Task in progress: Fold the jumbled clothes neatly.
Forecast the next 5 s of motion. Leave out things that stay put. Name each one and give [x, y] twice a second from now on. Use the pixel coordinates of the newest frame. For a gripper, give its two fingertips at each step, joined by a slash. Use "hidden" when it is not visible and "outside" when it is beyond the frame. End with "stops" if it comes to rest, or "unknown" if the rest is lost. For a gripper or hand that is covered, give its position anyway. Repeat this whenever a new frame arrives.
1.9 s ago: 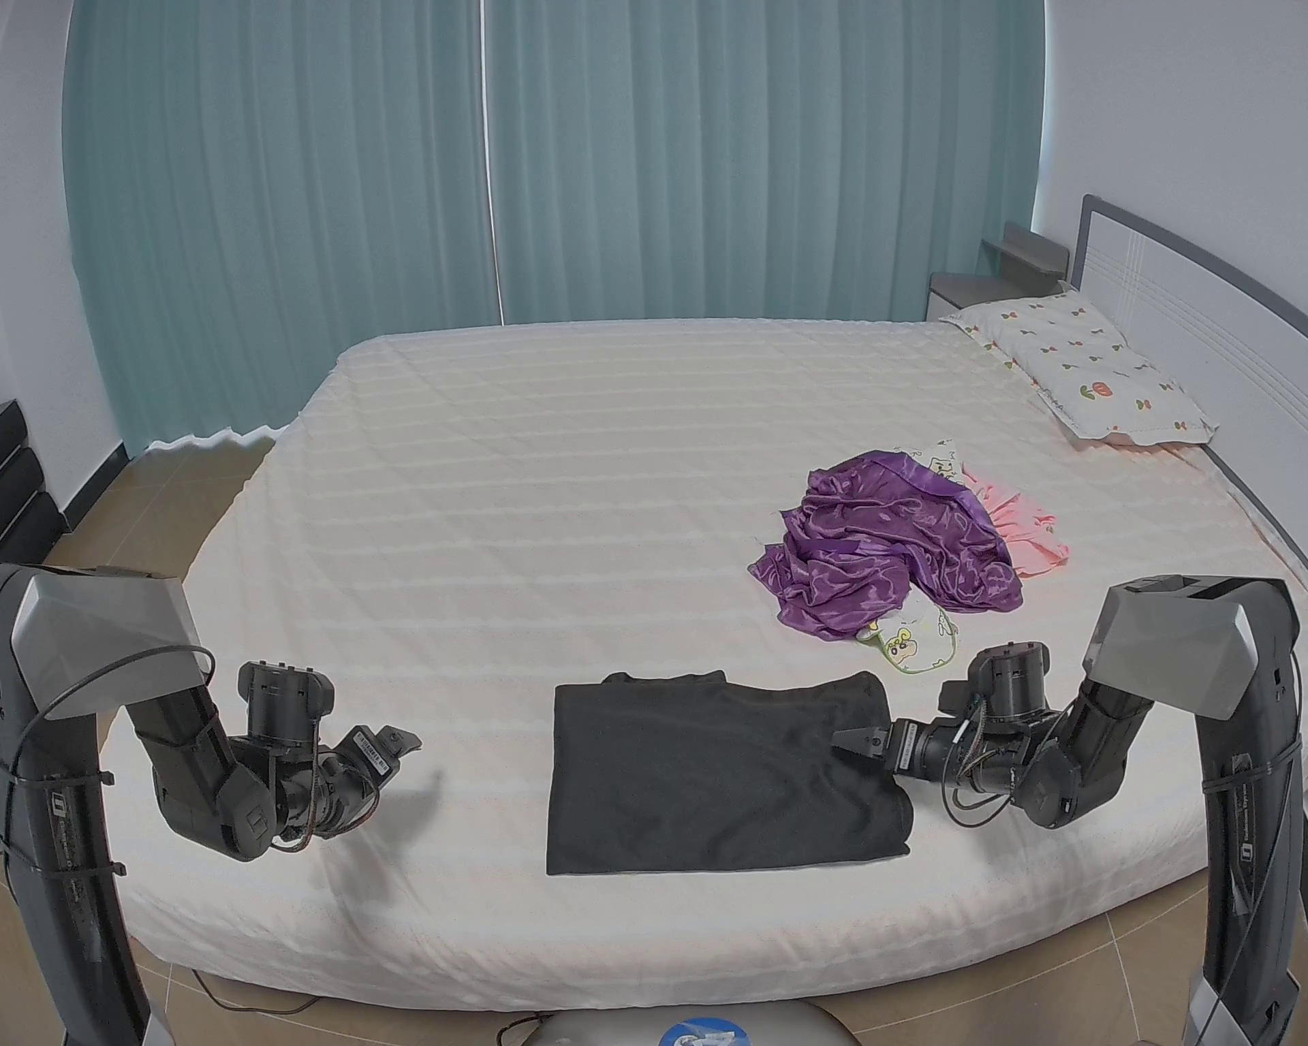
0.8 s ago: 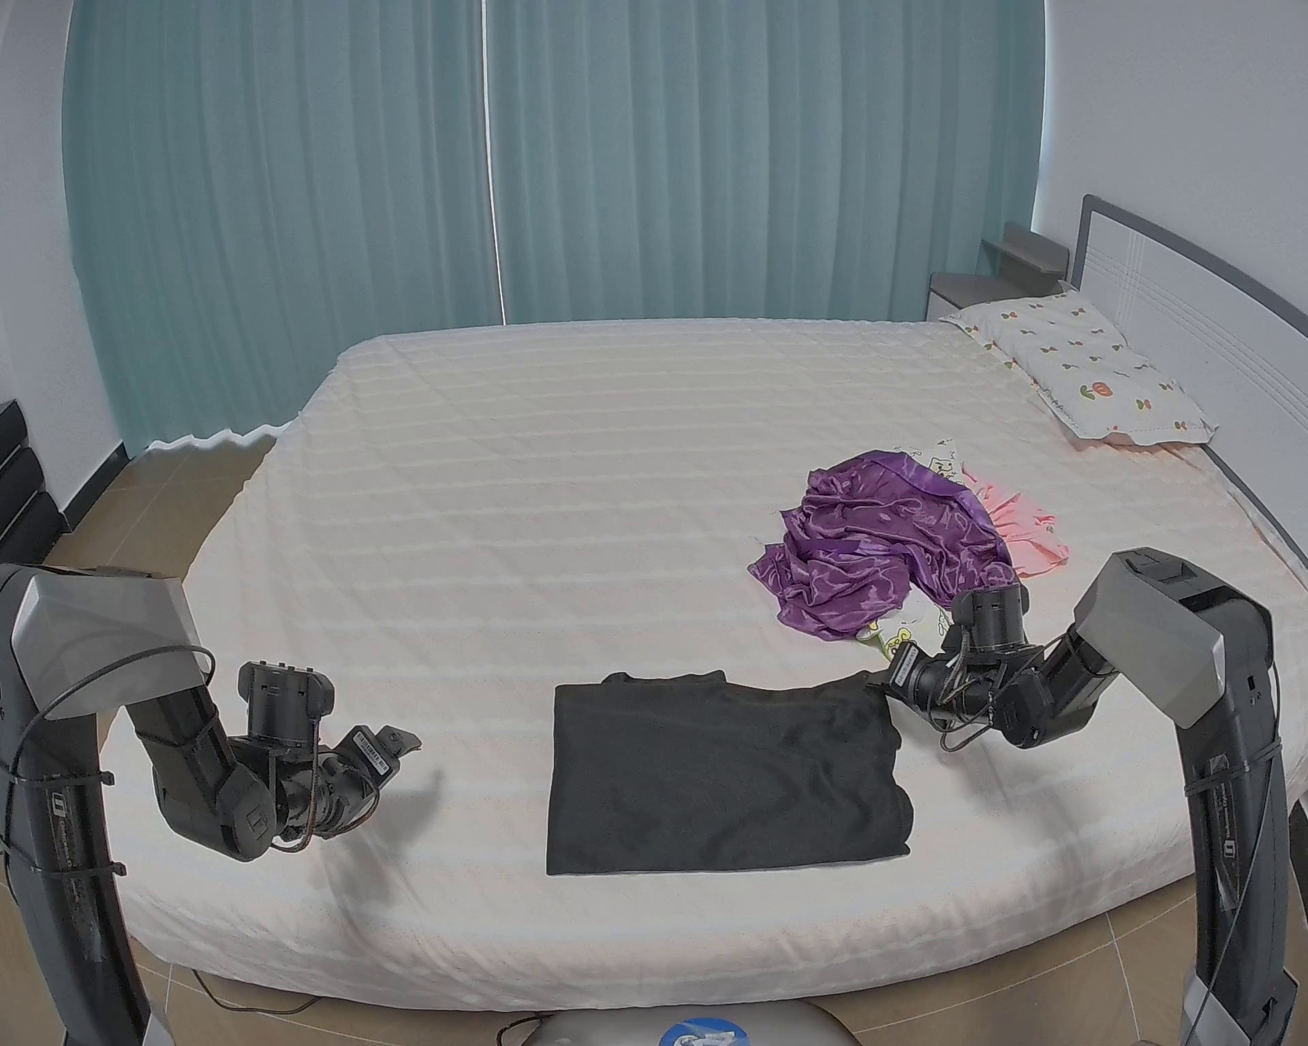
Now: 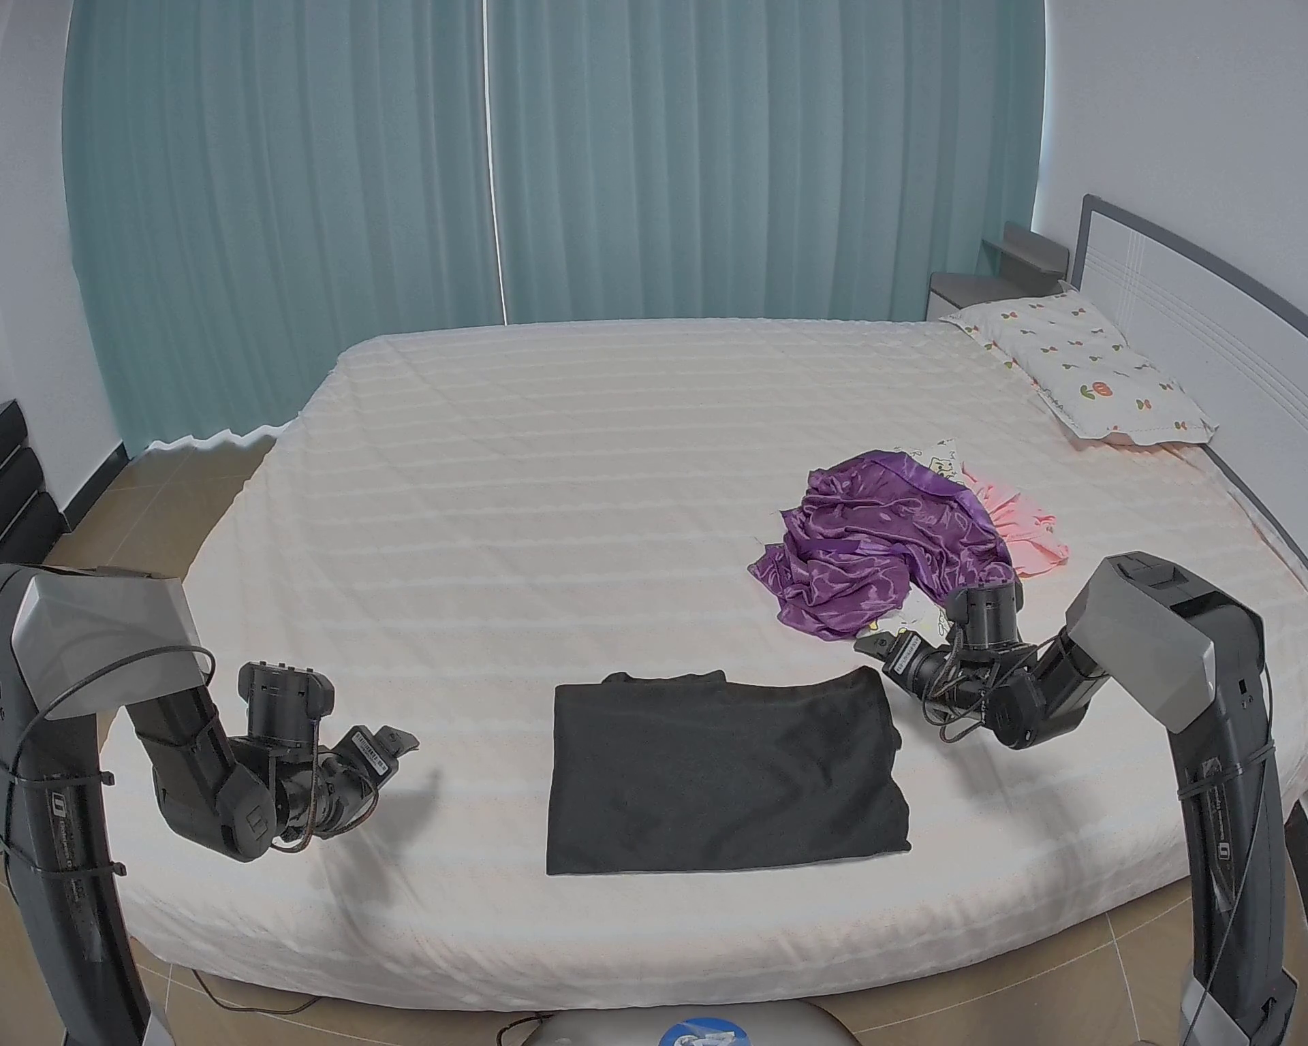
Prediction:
black folded garment: [726, 772] [726, 772] [701, 775] [699, 745] [670, 745] [619, 752] stops
robot's left gripper: [360, 800]/[416, 743] [397, 809]/[462, 757] [401, 818]/[468, 768] [406, 808]/[472, 756] [417, 798]/[484, 747] [426, 757]/[508, 733] [436, 737]/[515, 726] [466, 747]/[541, 729] [494, 725]/[500, 724] [478, 741]/[484, 740] [470, 738]/[475, 737]
robot's right gripper: [863, 641]/[916, 686] [885, 660]/[940, 703] [885, 658]/[942, 702] [886, 658]/[942, 702] [891, 663]/[947, 706] [895, 671]/[952, 714] [892, 668]/[949, 711] [884, 668]/[942, 711] stops

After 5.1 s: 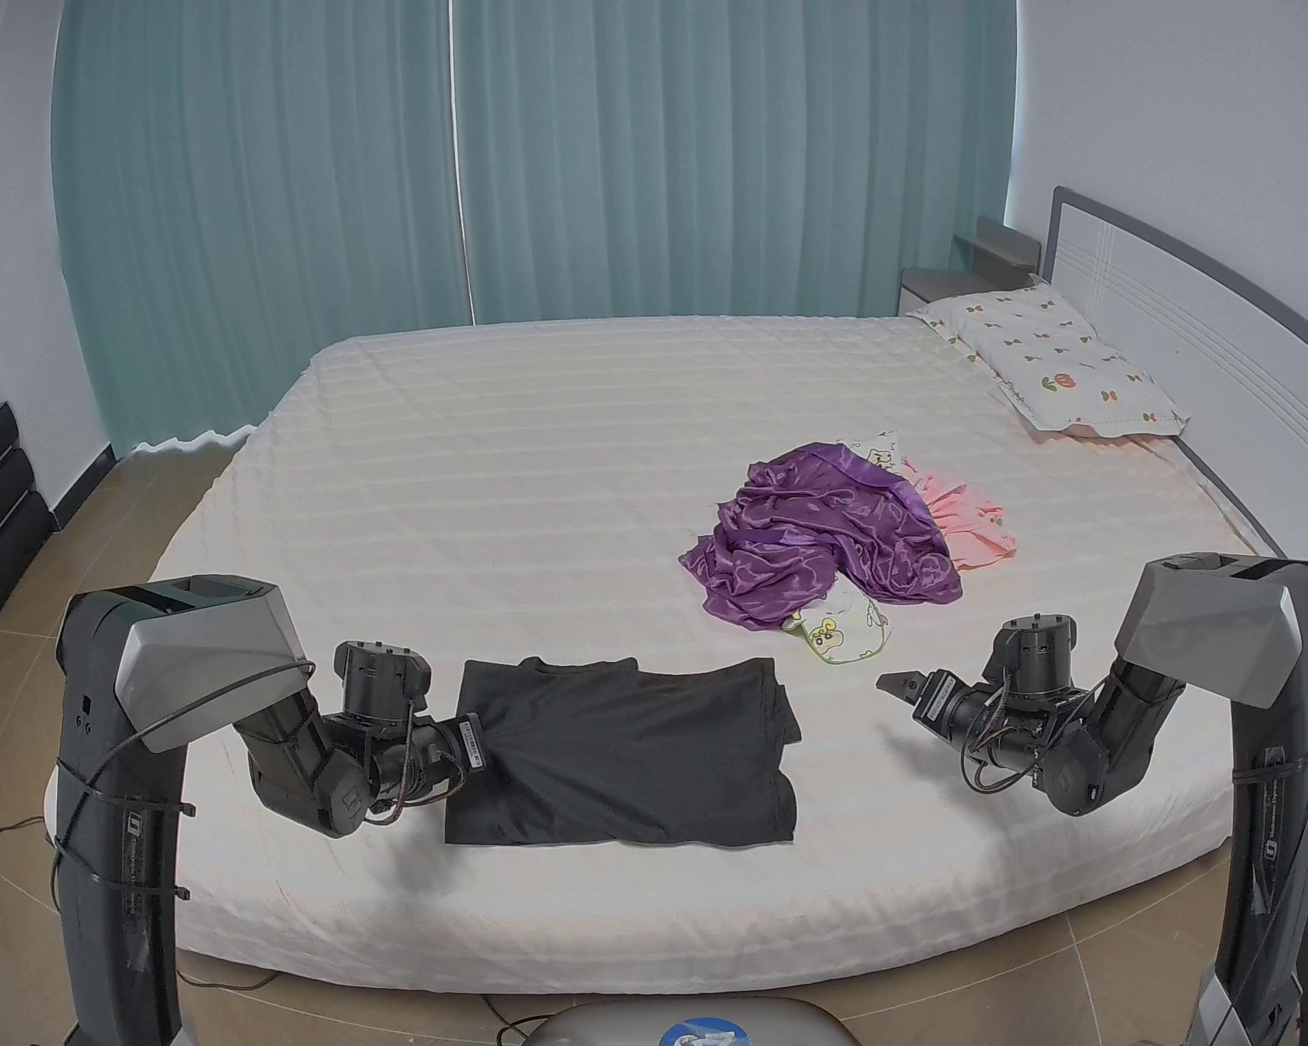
black folded garment: [623, 754] [603, 760] [594, 773] [591, 781] [591, 787] stops
robot's left gripper: [468, 738]/[474, 736] [446, 736]/[452, 734] [431, 757]/[437, 755] [390, 795]/[460, 755] [361, 789]/[423, 741] [360, 795]/[423, 748] [362, 797]/[425, 751] stops
robot's right gripper: [884, 676]/[941, 719] [879, 677]/[936, 719] [868, 682]/[927, 723] [802, 717]/[868, 750] [732, 801]/[805, 807] [743, 834]/[763, 832] [748, 849]/[776, 845] [755, 753]/[827, 762] [728, 668]/[798, 696] [736, 678]/[758, 687] [753, 672]/[756, 673]

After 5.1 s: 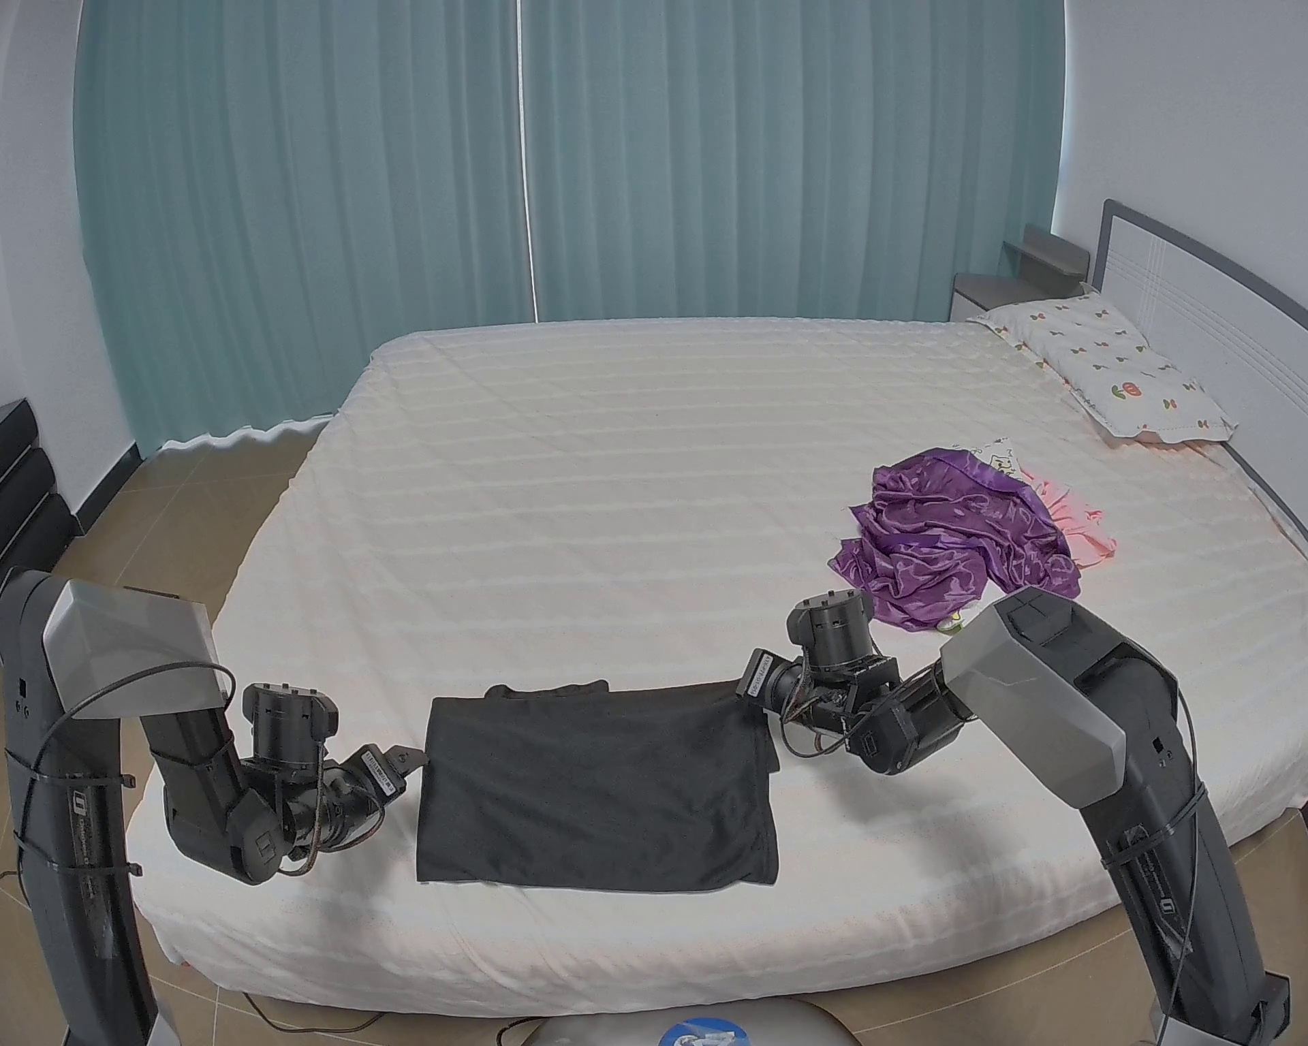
robot's left gripper: [363, 806]/[424, 758] [363, 806]/[424, 758] [363, 806]/[424, 758] [353, 788]/[413, 739] [290, 702]/[356, 652] [169, 647]/[236, 593] [44, 756]/[92, 756] outside/[52, 875] [25, 852]/[127, 914] [33, 867]/[129, 908] [54, 872]/[150, 921]
robot's right gripper: [756, 670]/[760, 672] [766, 673]/[769, 675] [745, 665]/[794, 688] [818, 635]/[886, 674] [1002, 534]/[1067, 581] [1178, 558]/[1234, 588] [1276, 772]/outside [1253, 858]/outside [1241, 869]/outside [1215, 896]/[1288, 843] [1216, 894]/[1288, 843]

